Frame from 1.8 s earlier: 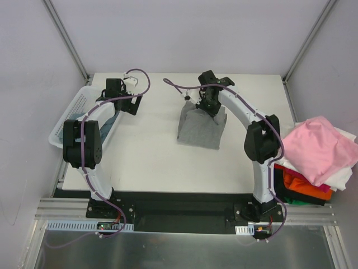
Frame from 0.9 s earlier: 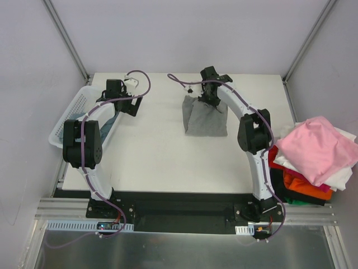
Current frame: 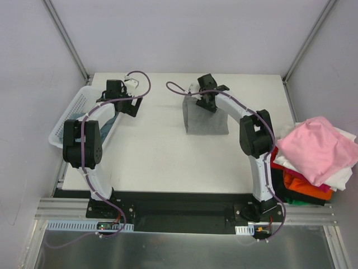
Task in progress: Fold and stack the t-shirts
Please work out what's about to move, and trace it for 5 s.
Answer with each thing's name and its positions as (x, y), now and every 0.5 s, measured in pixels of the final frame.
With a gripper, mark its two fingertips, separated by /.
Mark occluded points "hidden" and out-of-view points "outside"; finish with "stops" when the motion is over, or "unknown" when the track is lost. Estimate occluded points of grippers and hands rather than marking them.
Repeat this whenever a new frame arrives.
robot's left gripper: (121, 103)/(136, 111) (121, 105)/(137, 113) (121, 105)/(136, 113) (120, 105)/(136, 113) (120, 106)/(136, 114) (120, 106)/(136, 114) (104, 86)/(123, 91) (105, 88)/(124, 93) (123, 92)/(140, 99) (162, 101)/(174, 113) (173, 101)/(183, 115)
robot's right gripper: (215, 108)/(219, 99) (205, 107)/(209, 97) (199, 115)/(203, 106) (200, 113)/(204, 104) (195, 120)/(198, 111) (193, 126)/(197, 116) (192, 126)/(196, 117) (192, 130)/(195, 121) (199, 110)/(209, 98) (225, 109)/(237, 106) (221, 113)/(231, 113)

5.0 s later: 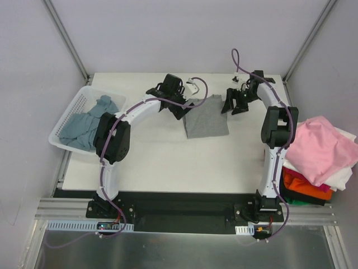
gray t-shirt: (205, 117) (205, 117) (205, 117) (204, 118) (203, 119) (209, 119) (222, 118) (227, 120) (232, 118) (255, 107) (284, 107)
robot's left gripper: (173, 101)/(184, 115) (185, 101)/(194, 116) (186, 108)/(195, 123) (185, 109)/(193, 124) (184, 110)/(193, 125) (182, 111)/(191, 126) (178, 96)/(188, 113) (171, 103)/(181, 119) (171, 102)/(181, 118) (170, 107)/(179, 123) (169, 111)/(178, 127)
robot's right gripper: (222, 113)/(232, 114) (222, 114)/(231, 116) (220, 113)/(228, 116) (215, 116)/(222, 119) (213, 120)/(216, 121) (213, 123)/(214, 123) (226, 115)/(226, 115) (234, 119)/(234, 119) (238, 117)/(238, 117) (259, 103)/(260, 102) (303, 106)/(303, 106)

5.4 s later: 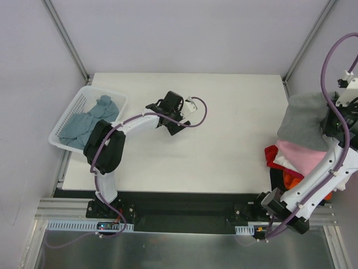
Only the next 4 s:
gray t-shirt: (308, 122) (318, 138) (319, 140) stops
robot's left gripper: (167, 113)/(176, 129) (166, 113)/(176, 129) (166, 113)/(176, 129) (167, 110)/(176, 126) (166, 112)/(175, 128) (164, 110)/(174, 126) (148, 98)/(163, 111) (123, 101)/(142, 110) (119, 102)/(139, 110)
robot's right gripper: (324, 124)/(325, 124) (338, 151)/(338, 151) (330, 150)/(354, 156) (315, 137)/(344, 140) (314, 144)/(337, 149) (310, 138)/(337, 141) (283, 120)/(310, 114) (235, 119)/(253, 107) (216, 119)/(231, 105)

